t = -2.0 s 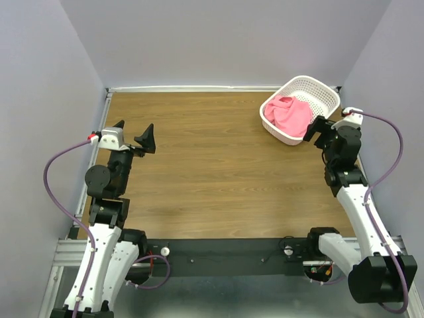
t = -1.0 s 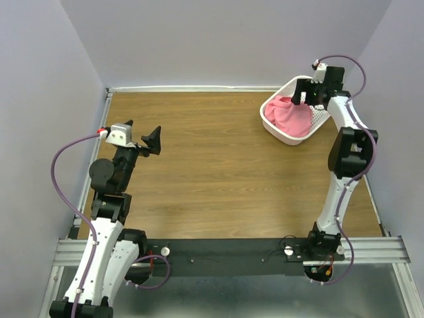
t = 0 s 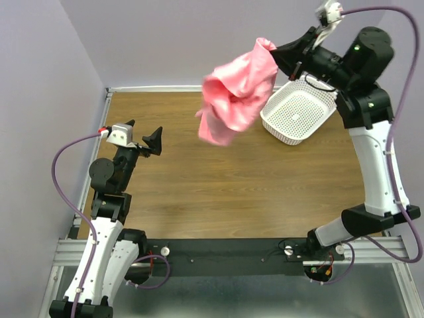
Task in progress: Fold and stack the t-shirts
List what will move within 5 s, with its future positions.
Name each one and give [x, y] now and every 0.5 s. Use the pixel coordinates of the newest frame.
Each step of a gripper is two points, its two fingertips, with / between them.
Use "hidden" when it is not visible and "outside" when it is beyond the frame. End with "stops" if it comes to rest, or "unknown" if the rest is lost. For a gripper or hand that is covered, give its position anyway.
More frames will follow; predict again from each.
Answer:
pink t-shirt: [235, 93] [247, 150] [241, 151] stops
white perforated basket: [299, 110] [299, 110] [299, 110] [305, 112] [302, 112] [235, 112] [204, 129] [186, 123] [147, 108] [132, 108] [124, 113]
robot's left gripper: [135, 119]/[161, 126] [135, 119]/[160, 126] [136, 120]/[161, 126] [138, 119]/[162, 127] [138, 119]/[163, 127] [153, 119]/[175, 127] [159, 141]/[171, 138] [173, 143]/[173, 143] [122, 121]/[122, 121] [93, 115]/[105, 113] [90, 103]/[113, 97]
robot's right gripper: [266, 52]/[266, 52] [239, 112]/[248, 104] [260, 115]/[277, 110] [271, 130]/[276, 127] [273, 127]/[275, 126] [223, 153]/[223, 151] [204, 167]/[204, 165] [197, 177]/[194, 159] [239, 150]/[249, 128] [241, 169]/[250, 147] [251, 157]/[265, 142]

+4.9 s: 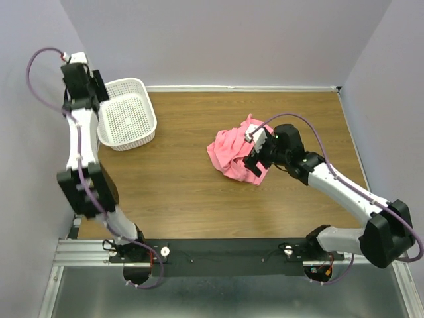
pink t-shirt: [241, 151] [241, 151] [241, 151] [244, 149] [252, 145] [255, 146] [250, 150] [224, 160] stops
robot's left gripper: [84, 96]/[102, 92] [157, 127]/[174, 133] [165, 137]/[181, 144] [168, 139]/[183, 146] [191, 151]/[204, 159] [220, 141]/[233, 148] [229, 161]/[242, 174] [161, 153]/[175, 164] [194, 161]/[212, 169] [210, 161]/[224, 170] [210, 169]/[217, 177]
robot's right gripper: [245, 164]/[256, 145] [247, 159]/[258, 152] [256, 149]/[268, 147] [252, 145]/[254, 145] [268, 121]/[268, 121] [283, 119]/[283, 119] [288, 115]/[288, 115] [173, 139]/[179, 127] [250, 157]/[259, 138] [272, 173]/[280, 160] [273, 174]/[280, 162]

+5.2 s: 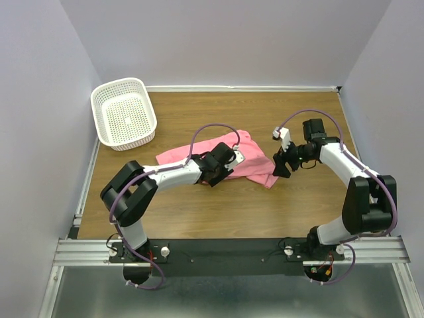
pink t-shirt: [222, 158] [222, 158] [229, 157] [245, 150] [275, 136] [282, 174] [261, 164] [257, 160] stops
robot's left gripper: [208, 170]/[214, 178] [211, 168]/[211, 168] [214, 164]/[214, 164] [212, 143]/[212, 143] [209, 100]/[209, 100] [226, 127]/[226, 127] [215, 92]/[229, 97] [192, 103]/[210, 107] [195, 147]/[210, 146] [205, 133]/[215, 133] [212, 136]/[212, 136]
robot's right gripper: [273, 174]/[280, 162] [274, 173]/[281, 163] [272, 169]/[274, 167] [298, 114]/[298, 114] [361, 79]/[361, 79] [354, 87]/[354, 87] [296, 113]/[299, 111] [277, 137]/[289, 127] [279, 158]/[291, 151] [292, 156]/[306, 153] [286, 148]/[288, 148]

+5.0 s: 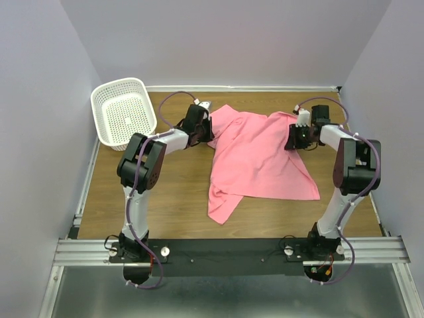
pink t-shirt: [257, 159] [271, 141] [274, 146] [276, 148] [265, 163] [243, 186] [243, 186] [268, 170] [271, 168] stops
robot's left gripper: [212, 136]/[212, 136] [193, 93]/[197, 93] [176, 99]/[193, 102] [150, 129]/[171, 132] [147, 129]/[169, 133] [173, 154]/[188, 154] [177, 164]/[189, 163] [182, 165]/[193, 164] [220, 162]/[232, 162] [238, 154]/[248, 151] [246, 146]/[246, 146]
robot's right gripper: [285, 148]/[289, 148] [320, 142]/[321, 142] [273, 164]/[280, 147] [233, 163]/[240, 153] [208, 190]/[208, 187] [239, 170]/[245, 155] [217, 185]/[220, 176] [264, 151]/[278, 141] [262, 161]/[277, 148] [284, 152]/[301, 144] [298, 150]/[315, 148]

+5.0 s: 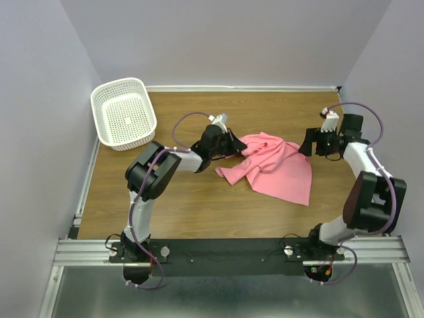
pink t-shirt: [271, 168] [271, 167] [262, 139] [250, 109] [258, 184] [255, 162] [258, 112] [250, 163] [250, 163] [246, 166] [246, 166]
robot's left gripper: [246, 145]/[246, 145] [246, 143]/[246, 143] [224, 92]/[224, 92] [125, 81]/[125, 81] [201, 169]/[201, 169] [217, 113]/[217, 113] [200, 131]/[200, 131] [206, 197]/[207, 198] [192, 183]/[201, 183] [180, 172]/[190, 169] [176, 167]/[186, 164]
robot's right gripper: [299, 150]/[314, 149] [294, 144]/[294, 144] [329, 84]/[329, 84] [397, 49]/[397, 49] [319, 150]/[319, 150] [322, 126]/[322, 126] [349, 114]/[349, 114] [318, 175]/[328, 170] [293, 176]/[304, 168] [290, 173]/[299, 165] [290, 173]/[299, 164]

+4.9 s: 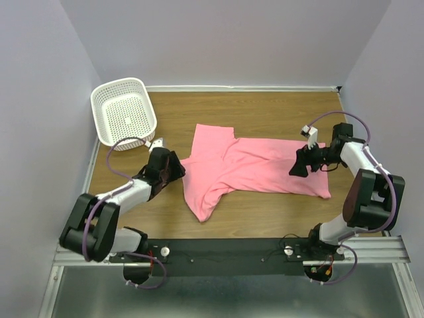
pink t-shirt: [246, 166] [246, 166] [246, 166] [246, 166] [246, 166] [245, 166] [245, 166] [245, 166] [245, 166] [241, 134] [226, 125]
robot's left gripper: [173, 172]/[184, 168] [182, 161]/[190, 159] [178, 160]/[188, 157] [181, 159]/[185, 158] [181, 158]/[181, 158] [180, 142]/[180, 142] [182, 144]/[182, 144] [182, 144]/[182, 144] [182, 144]/[182, 144] [169, 107]/[169, 107] outside
robot's right gripper: [290, 173]/[298, 165] [290, 172]/[299, 163] [291, 169]/[301, 159] [293, 169]/[303, 159] [298, 165]/[310, 155] [317, 168]/[332, 164] [316, 158]/[326, 157] [313, 161]/[320, 160] [316, 161]/[316, 161] [355, 104]/[355, 104] outside

